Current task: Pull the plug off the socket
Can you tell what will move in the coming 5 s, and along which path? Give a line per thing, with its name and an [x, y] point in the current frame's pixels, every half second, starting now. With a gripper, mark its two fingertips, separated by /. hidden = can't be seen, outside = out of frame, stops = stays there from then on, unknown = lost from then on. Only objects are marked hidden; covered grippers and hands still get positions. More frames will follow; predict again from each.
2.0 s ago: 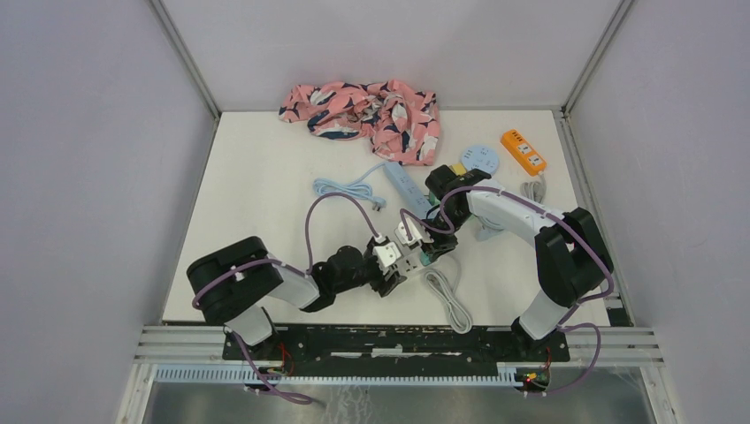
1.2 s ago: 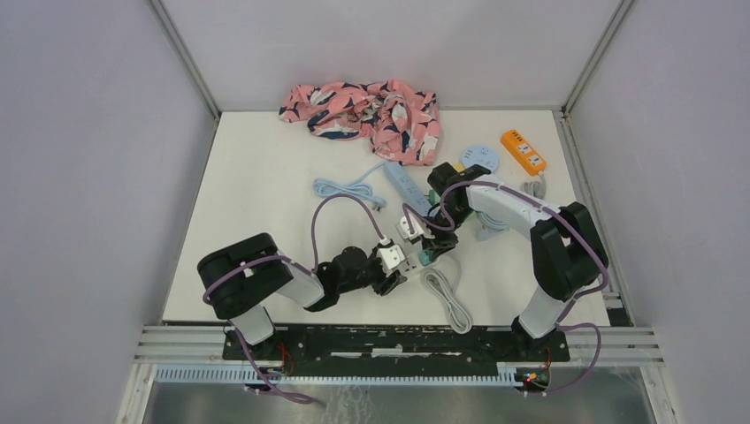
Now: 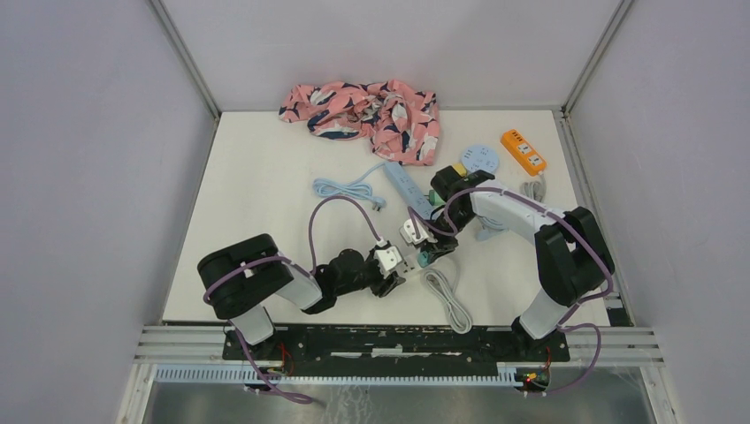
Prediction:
teal plug adapter: [423, 258] [423, 258] [423, 257] [424, 256] [422, 258] [423, 253] [444, 219] [463, 191] [460, 200] stops
robot's left gripper: [397, 262]/[405, 278] [396, 262]/[405, 278] [397, 263]/[405, 279] [397, 263]/[406, 279] [398, 264]/[406, 279] [397, 264]/[406, 280] [390, 257]/[405, 280] [384, 239]/[405, 263] [374, 242]/[396, 264] [372, 243]/[395, 263] [368, 238]/[391, 256]
robot's right gripper: [426, 261]/[421, 254] [427, 258]/[423, 251] [424, 263]/[419, 255] [426, 261]/[422, 254] [425, 261]/[421, 253] [420, 263]/[415, 256] [436, 225]/[435, 217] [461, 183]/[467, 181] [461, 179]/[479, 178] [448, 197]/[453, 182] [444, 242]/[438, 211]

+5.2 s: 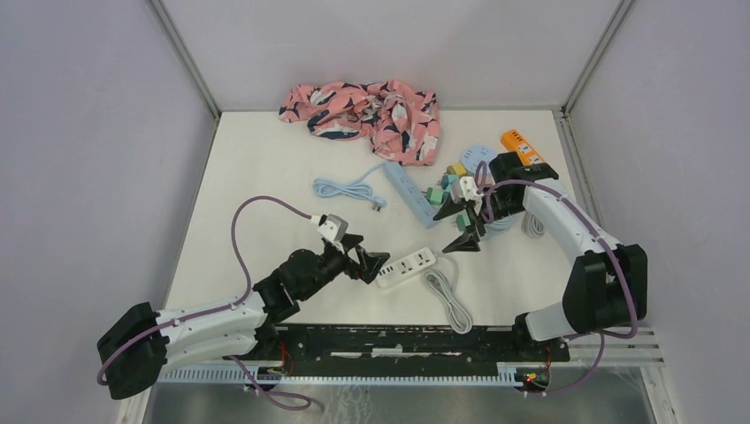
white power strip: [405, 268] [405, 268] [405, 268] [405, 268] [405, 268] [408, 250] [412, 221] [413, 213] stops
robot's left gripper: [364, 237]/[388, 253] [352, 231]/[377, 244] [330, 227]/[354, 232] [330, 230]/[352, 233] [328, 231]/[351, 235] [326, 233]/[349, 236] [326, 234]/[349, 237] [327, 233]/[349, 235] [332, 214]/[356, 214] [331, 180]/[360, 182] [319, 164]/[351, 169]
robot's right gripper: [441, 250]/[433, 219] [425, 259]/[415, 230] [409, 276]/[398, 248] [402, 280]/[392, 254] [402, 283]/[393, 260] [399, 261]/[397, 245] [403, 217]/[415, 205] [397, 213]/[415, 191] [440, 185]/[461, 160] [470, 160]/[499, 140] [472, 150]/[503, 132]

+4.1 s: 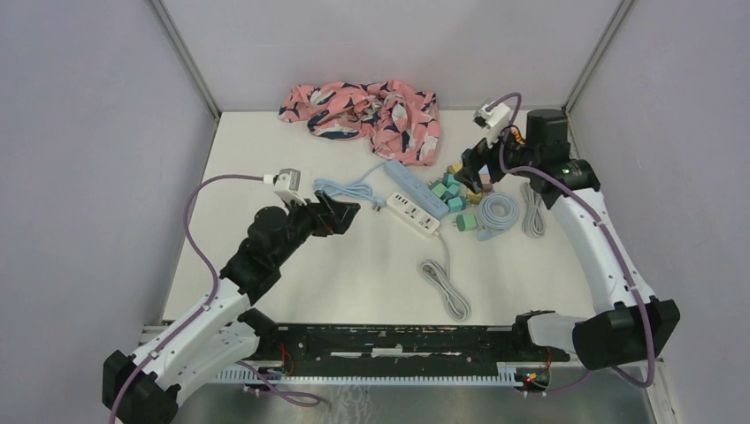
robot's left gripper: [333, 205]/[358, 205] [328, 175]/[358, 177] [317, 162]/[349, 168] stops
robot's right gripper: [454, 175]/[478, 151] [471, 156]/[500, 133] [474, 148]/[506, 131] [482, 143]/[516, 127] stops

